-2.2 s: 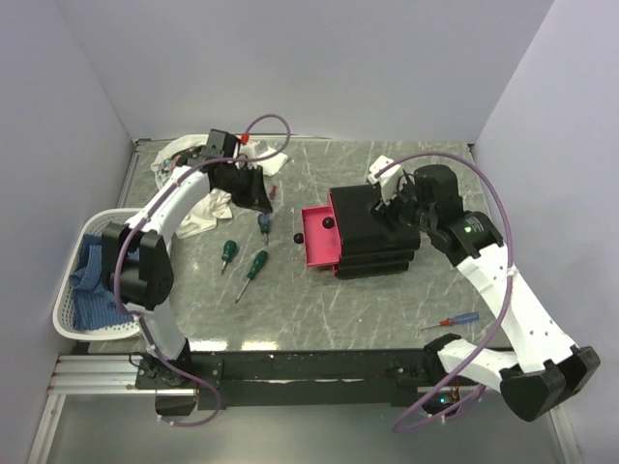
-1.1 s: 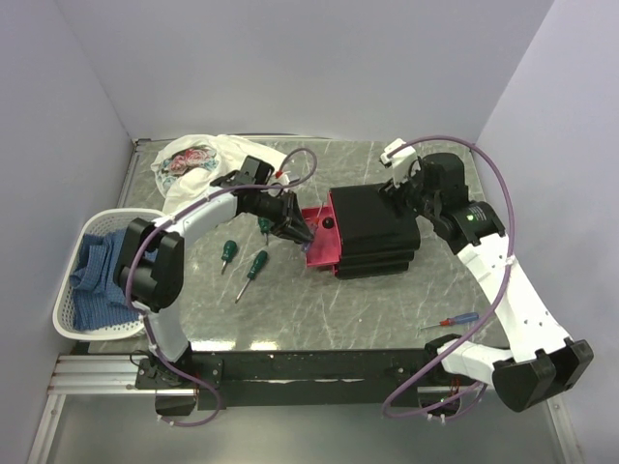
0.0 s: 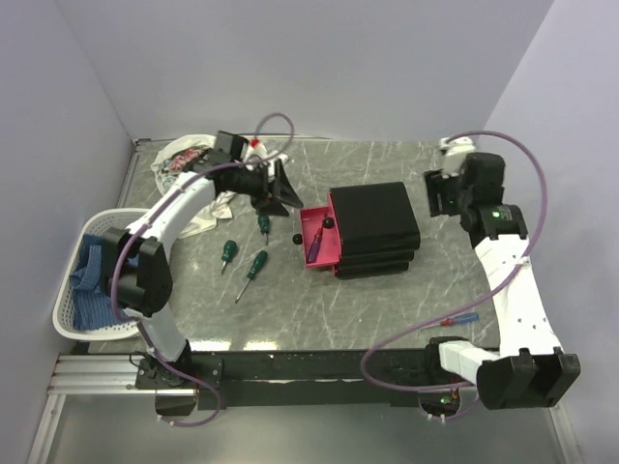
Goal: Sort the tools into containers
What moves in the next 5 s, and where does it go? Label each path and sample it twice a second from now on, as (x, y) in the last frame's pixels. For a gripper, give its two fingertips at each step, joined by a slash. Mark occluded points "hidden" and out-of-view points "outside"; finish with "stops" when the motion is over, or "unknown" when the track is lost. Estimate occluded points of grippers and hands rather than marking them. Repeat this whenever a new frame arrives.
blue and red screwdriver: (455, 320) (455, 320) (455, 320) (455, 320) (463, 300) (468, 268) (430, 156) (336, 161) (316, 200) hidden hidden
robot's left gripper: (290, 215)/(303, 206) (260, 185)/(276, 179) (246, 184)/(264, 182) (236, 193)/(255, 192) (232, 196)/(251, 197) (241, 175)/(258, 174) (239, 181)/(255, 175) (231, 179)/(248, 171) (231, 176)/(246, 168) stops
robot's right gripper: (431, 198)/(458, 192) (447, 262)/(476, 259) (461, 305)/(467, 281) (466, 321)/(467, 297) (465, 322)/(466, 316) (492, 290)/(494, 284) (435, 180)/(441, 176) (327, 176)/(333, 175) (309, 217)/(316, 217) (313, 233)/(319, 233) (315, 242)/(323, 242)

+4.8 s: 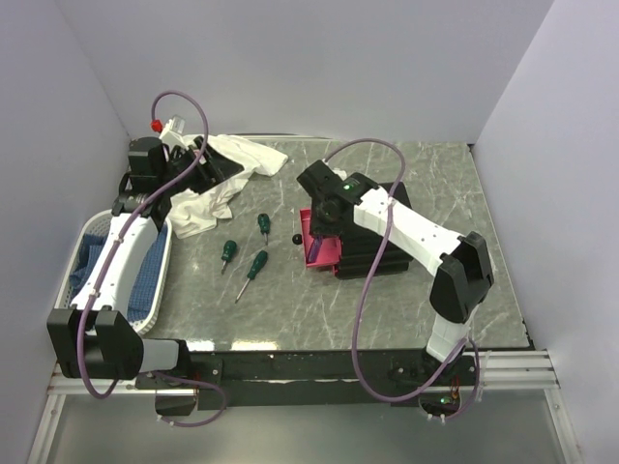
blue and red screwdriver: (316, 241) (316, 241) (316, 241) (316, 241) (320, 243) (331, 243) (332, 243) (334, 243) hidden hidden hidden
pink drawer with black knob: (321, 236) (321, 237) (321, 237) (321, 237) (326, 237) (337, 235) (338, 235) (342, 234) (351, 233) stops
robot's left gripper: (227, 175)/(242, 166) (229, 176)/(243, 166) (262, 207)/(264, 206) (286, 218)/(286, 218) (307, 229)/(307, 229) (325, 227)/(325, 227) (304, 212)/(304, 212) (319, 224)/(319, 224) (332, 227)/(333, 226) (296, 233)/(306, 221) (314, 248)/(320, 239)
robot's right gripper: (315, 235)/(321, 235) (309, 241)/(328, 242) (299, 216)/(299, 216) (380, 174)/(380, 174) (382, 192)/(382, 192) (381, 194)/(381, 194) (382, 193)/(382, 193) (381, 193)/(381, 193) (377, 189)/(377, 189) stops

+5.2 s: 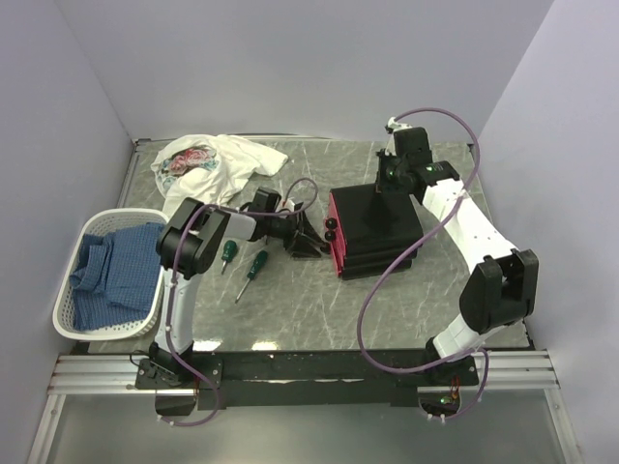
pink drawer with black knob: (349, 246) (349, 246) (331, 247) (321, 247) (315, 247) stops
short green screwdriver: (264, 226) (264, 226) hidden hidden (245, 227) (246, 227) (246, 227) (253, 225) (274, 227) (303, 239) (318, 245)
robot's left gripper: (319, 254)/(325, 245) (326, 252)/(329, 246) (306, 250)/(310, 245) (296, 248)/(300, 243) (277, 233)/(290, 222) (234, 210)/(256, 207) (231, 224)/(250, 223) (245, 224)/(254, 224) (279, 219)/(288, 220) (304, 232)/(312, 234) (270, 216)/(292, 219)

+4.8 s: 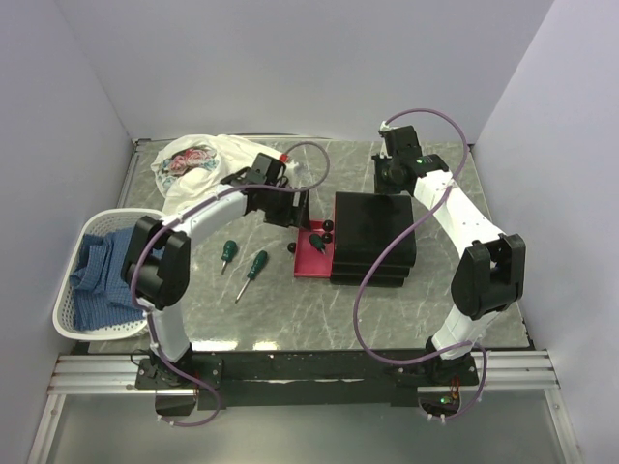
long green screwdriver: (253, 273) (253, 273) (253, 273) (272, 235) (295, 239) (310, 246) stops
robot's left gripper: (288, 225)/(310, 227) (246, 239)/(267, 248) (246, 258)/(264, 267) (273, 231)/(277, 232) (306, 229)/(311, 229) (318, 233)/(324, 233) (310, 231)/(323, 232) (293, 213)/(310, 215) (227, 225)/(248, 230) (217, 235)/(237, 241) (225, 249)/(233, 252)
robot's right gripper: (377, 191)/(377, 191) (377, 191)/(377, 191) (377, 191)/(377, 191) (377, 191)/(377, 191) (378, 192)/(378, 192) (379, 197)/(379, 197) (379, 197)/(379, 197) (380, 197)/(380, 197) (364, 188)/(389, 182) (364, 194)/(390, 185) (364, 198)/(389, 188)

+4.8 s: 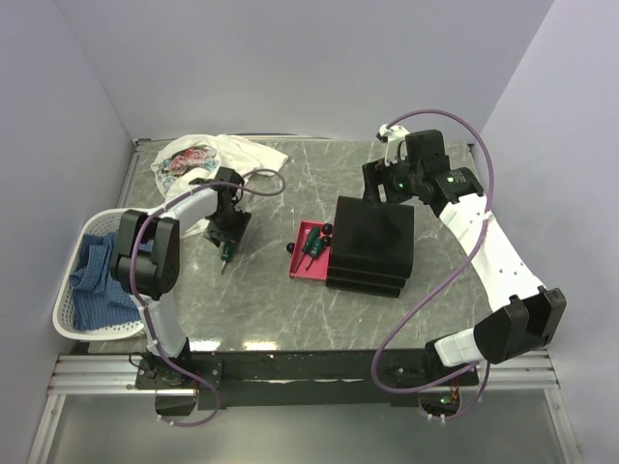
pink drawer with black knob: (312, 250) (312, 250) (312, 250) (312, 250) (312, 250) (312, 250) (323, 255) (339, 260) (347, 264) stops
short green screwdriver: (227, 254) (261, 239) (294, 241) (313, 257) (318, 266) (318, 266) (322, 267) hidden hidden hidden hidden
robot's left gripper: (220, 246)/(235, 251) (249, 240)/(257, 241) (299, 237)/(306, 237) (310, 248)/(322, 249) (292, 226)/(307, 227) (280, 228)/(280, 228) (302, 246)/(302, 246) (319, 251)/(319, 251) (333, 260)/(333, 260) (312, 251)/(312, 251) (332, 259)/(332, 259)
robot's right gripper: (364, 198)/(389, 188) (368, 198)/(394, 188) (375, 203)/(400, 191) (378, 209)/(403, 196) (376, 209)/(401, 196) (396, 206)/(396, 206) (398, 235)/(398, 235) (394, 231)/(394, 231) (393, 227)/(393, 227) stops

